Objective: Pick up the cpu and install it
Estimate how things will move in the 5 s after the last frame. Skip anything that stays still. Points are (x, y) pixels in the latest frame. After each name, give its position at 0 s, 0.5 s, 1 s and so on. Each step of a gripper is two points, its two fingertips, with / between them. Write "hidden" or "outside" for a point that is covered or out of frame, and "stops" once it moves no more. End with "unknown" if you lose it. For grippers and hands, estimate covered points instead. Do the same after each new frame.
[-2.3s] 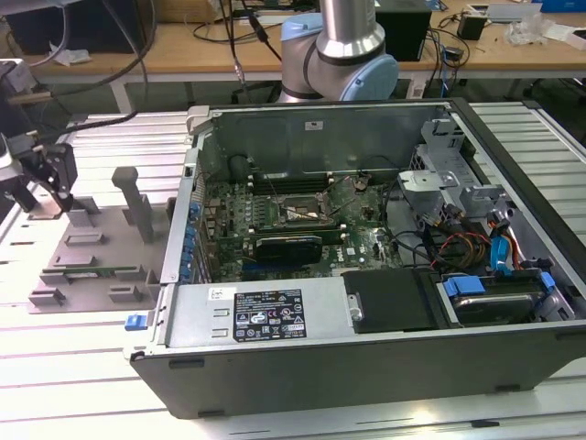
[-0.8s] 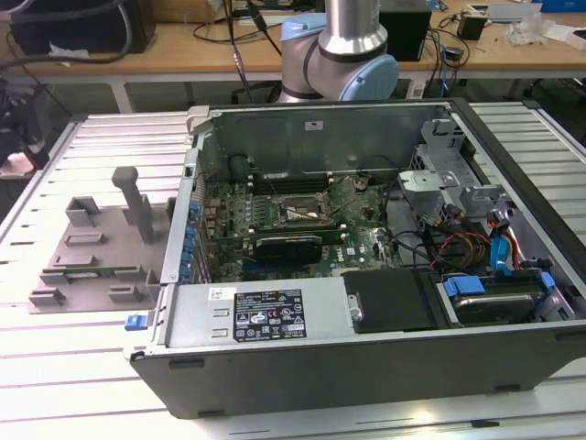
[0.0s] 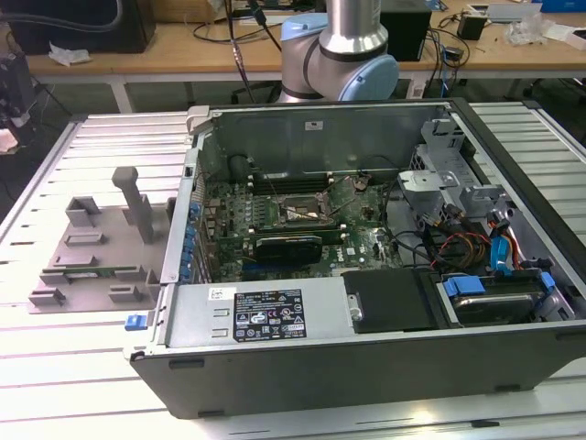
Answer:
square silver CPU chip: (2, 141) (16, 141) (29, 141) (43, 140) (59, 139) (76, 138) (104, 138) (130, 137) (154, 137) (175, 135) (197, 134)
gripper: (26, 149)/outside (36, 148)/outside (51, 148)/(13, 149) (69, 147)/(31, 148) (89, 146)/(51, 147) (101, 145)/(63, 147) (117, 145)/(79, 146) (154, 143)/(117, 144) (176, 142)/(139, 143) (196, 142)/(159, 143) (216, 141)/(179, 142)

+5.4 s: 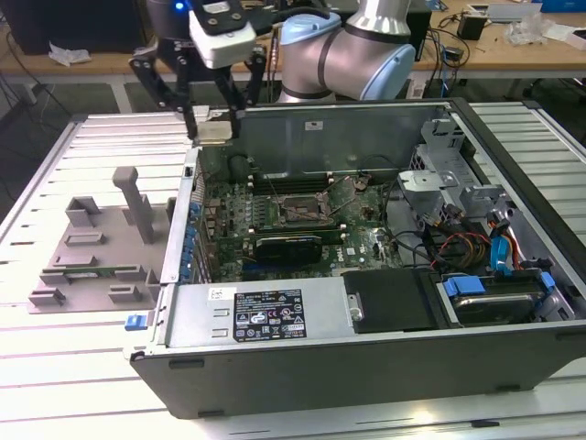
square silver CPU chip: (214, 133) (234, 132) (253, 131) (273, 130) (289, 130) (290, 133) (291, 136) (292, 139) (293, 141) (295, 146) (297, 152)
gripper: (234, 140)/(197, 141) (255, 139)/(219, 140) (274, 138)/(238, 139) (293, 137)/(257, 138) (308, 136)/(272, 137) (308, 138)/(272, 139) (309, 142)/(274, 143) (310, 144)/(276, 145) (311, 146)/(277, 147) (311, 150)/(279, 151) (313, 157)/(281, 159)

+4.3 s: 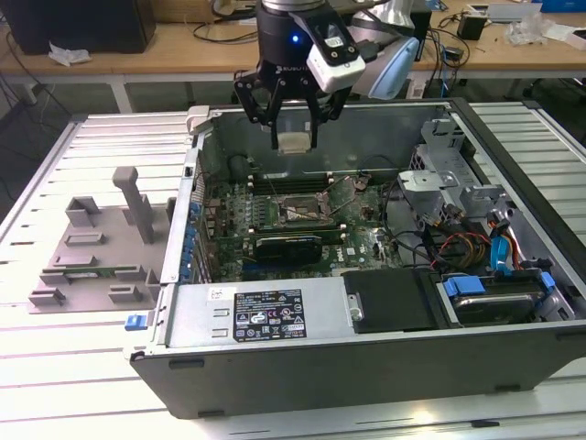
square silver CPU chip: (294, 143) (296, 151) (298, 157) (300, 164) (300, 167) (299, 170) (300, 173) (302, 177) stops
gripper: (311, 148)/(278, 150) (312, 154)/(280, 155) (314, 161)/(283, 163) (316, 167)/(285, 169) (315, 171)/(285, 173) (314, 174)/(285, 176) (314, 176)/(285, 177) (317, 180)/(288, 182) stops

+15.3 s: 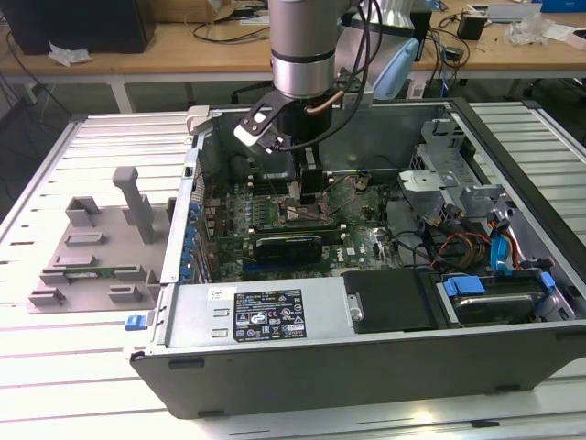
square silver CPU chip: (302, 191) (302, 192) (302, 193) (302, 194) (303, 196) (303, 198) (303, 199) (303, 200) stops
gripper: (307, 204)/(303, 186) (307, 205)/(303, 186) (307, 206)/(303, 187) (307, 207)/(303, 188) (308, 209)/(303, 190) (307, 211)/(303, 192) (307, 211)/(303, 192) (306, 212)/(302, 194) (306, 213)/(302, 195) (305, 217)/(302, 199) (304, 218)/(301, 200)

